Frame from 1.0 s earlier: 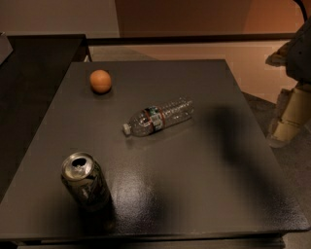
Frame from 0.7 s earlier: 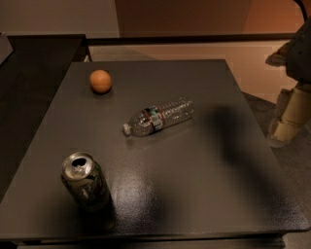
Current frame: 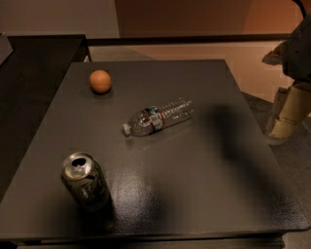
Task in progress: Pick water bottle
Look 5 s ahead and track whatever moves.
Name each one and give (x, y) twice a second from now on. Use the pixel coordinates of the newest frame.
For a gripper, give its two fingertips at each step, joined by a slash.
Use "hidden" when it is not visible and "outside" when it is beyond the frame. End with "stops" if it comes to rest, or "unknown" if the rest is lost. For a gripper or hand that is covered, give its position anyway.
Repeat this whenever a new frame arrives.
clear plastic water bottle: (160, 117) (160, 117) (160, 117) (160, 117) (160, 117) (160, 117) (160, 117) (160, 117) (160, 116) (160, 104) (160, 87)
robot gripper: (273, 142)/(264, 60) (236, 124)/(215, 55) (217, 121)/(188, 57) (203, 124)/(168, 65) (193, 132)/(156, 78) (189, 138)/(152, 89) (180, 140)/(150, 102) (174, 133)/(155, 105) (171, 128)/(158, 107) (172, 117)/(157, 94) (173, 101)/(158, 76)

